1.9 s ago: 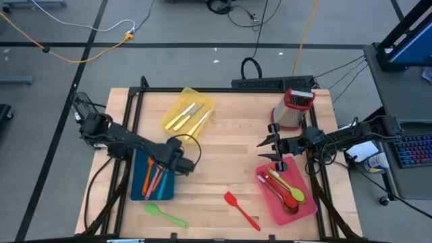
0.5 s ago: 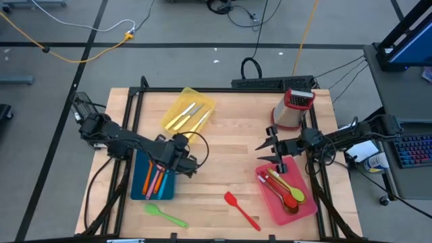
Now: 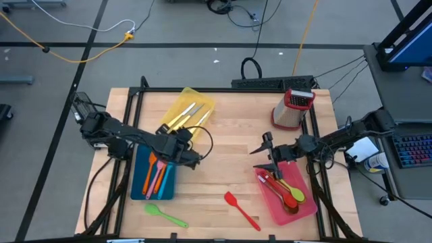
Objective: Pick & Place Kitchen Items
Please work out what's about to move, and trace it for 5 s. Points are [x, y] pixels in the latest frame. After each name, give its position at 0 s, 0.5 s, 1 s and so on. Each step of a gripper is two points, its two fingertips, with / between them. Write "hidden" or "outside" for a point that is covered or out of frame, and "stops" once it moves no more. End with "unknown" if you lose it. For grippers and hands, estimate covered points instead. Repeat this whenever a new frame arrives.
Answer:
robot's left gripper: [178, 135]/[183, 139] [177, 121]/[181, 125] [179, 105]/[183, 109] [188, 97]/[192, 101] [188, 93]/[191, 97] [187, 92]/[190, 97] [185, 91]/[189, 95] [186, 88]/[189, 92] stops
robot's right gripper: [254, 166]/[250, 154] [230, 175]/[229, 164] [229, 181]/[230, 173] [231, 188]/[235, 181] [224, 204]/[229, 197] [231, 199]/[236, 192] [231, 201]/[235, 194] [229, 191]/[231, 182] [229, 195]/[231, 188] [228, 210]/[232, 201] [252, 192]/[255, 184]

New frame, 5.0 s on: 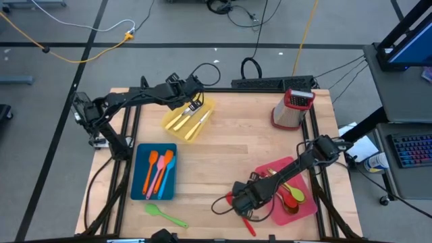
red spatula: [240, 214] [240, 214] [240, 214] [240, 214] [240, 214] [241, 213] [241, 212] [241, 212] [240, 209] [239, 202] [235, 192]
robot's right gripper: [252, 192]/[255, 184] [232, 202]/[236, 193] [236, 202]/[239, 193] [228, 205]/[231, 194] [236, 199]/[237, 189] [240, 195]/[242, 190] [232, 204]/[236, 194] [235, 202]/[238, 192] [236, 199]/[238, 191] [233, 198]/[233, 197] [227, 185]/[227, 184]

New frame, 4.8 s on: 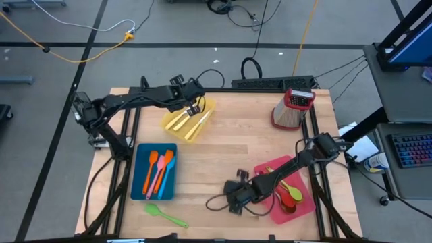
red spatula: [238, 197] [230, 184] [215, 161] [204, 142] [207, 142] [205, 141] [204, 140] [201, 138] [200, 137] [197, 137] [194, 137]
robot's left gripper: [189, 88]/[192, 93] [186, 91]/[189, 96] [182, 110]/[184, 115] [190, 128]/[190, 134] [189, 129]/[189, 135] [192, 128]/[192, 134] [193, 129]/[192, 136] [196, 131]/[195, 137] [196, 130]/[195, 137] [196, 130]/[196, 135] [197, 133]/[197, 134]
robot's right gripper: [229, 192]/[230, 191] [222, 179]/[222, 178] [211, 154]/[211, 153] [195, 138]/[195, 137] [199, 138]/[199, 137] [199, 139]/[199, 138] [199, 137]/[199, 136] [196, 137]/[196, 136] [196, 135]/[196, 134] [190, 134]/[190, 133] [190, 137]/[190, 133]

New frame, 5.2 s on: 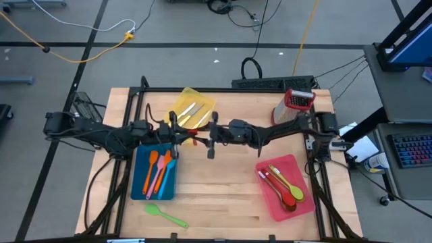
red spatula: [193, 137] [181, 141] [172, 151] [167, 162] [164, 168] [163, 169] [163, 169] [163, 169] [163, 169] [163, 168] [163, 165]
robot's left gripper: [196, 132]/[196, 133] [186, 131]/[186, 132] [180, 137]/[180, 138] [171, 154]/[173, 155] [169, 162]/[170, 163] [168, 165]/[169, 167] [169, 163]/[171, 167] [173, 183]/[173, 191] [152, 215]/[151, 222] [148, 209]/[148, 219] [153, 200]/[152, 211]
robot's right gripper: [191, 136]/[192, 130] [197, 148]/[198, 139] [202, 152]/[202, 143] [202, 154]/[202, 146] [201, 153]/[201, 145] [202, 153]/[201, 145] [202, 153]/[201, 145] [203, 157]/[202, 148] [202, 156]/[202, 149] stops

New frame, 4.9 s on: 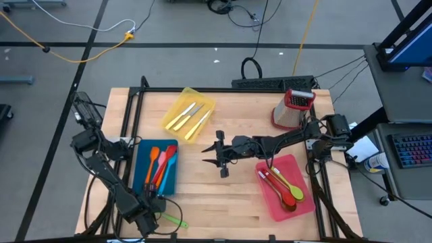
green silicone spoon: [166, 215] [166, 215] [166, 215] [166, 216] hidden [160, 184] [161, 177] [162, 171] [164, 164] [166, 159] [166, 159]
robot's left gripper: [153, 201]/[152, 212] [154, 205]/[152, 214] [155, 205]/[153, 214] [153, 209]/[152, 212] [159, 211]/[159, 212] [151, 192]/[151, 193] [140, 190]/[140, 191] [133, 172]/[134, 172] [155, 171]/[156, 173] [150, 164]/[153, 168] [151, 159]/[154, 165]

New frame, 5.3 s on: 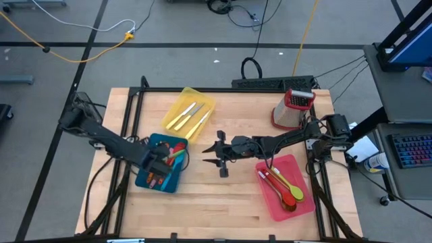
robot's left gripper: [155, 156]/[158, 161] [167, 146]/[169, 151] [175, 150]/[175, 150] [175, 146]/[176, 148] [171, 141]/[172, 142] [160, 126]/[161, 127] [152, 121]/[152, 123] [155, 142]/[155, 143] [155, 140]/[155, 141] [161, 138]/[161, 140] [167, 137]/[167, 139]
robot's right gripper: [203, 159]/[203, 152] [203, 159]/[203, 153] [203, 156]/[203, 156] [203, 156]/[203, 156] [206, 154]/[206, 153] [220, 155]/[220, 155] [239, 151]/[239, 151] [257, 144]/[257, 144] [264, 140]/[264, 139] stops

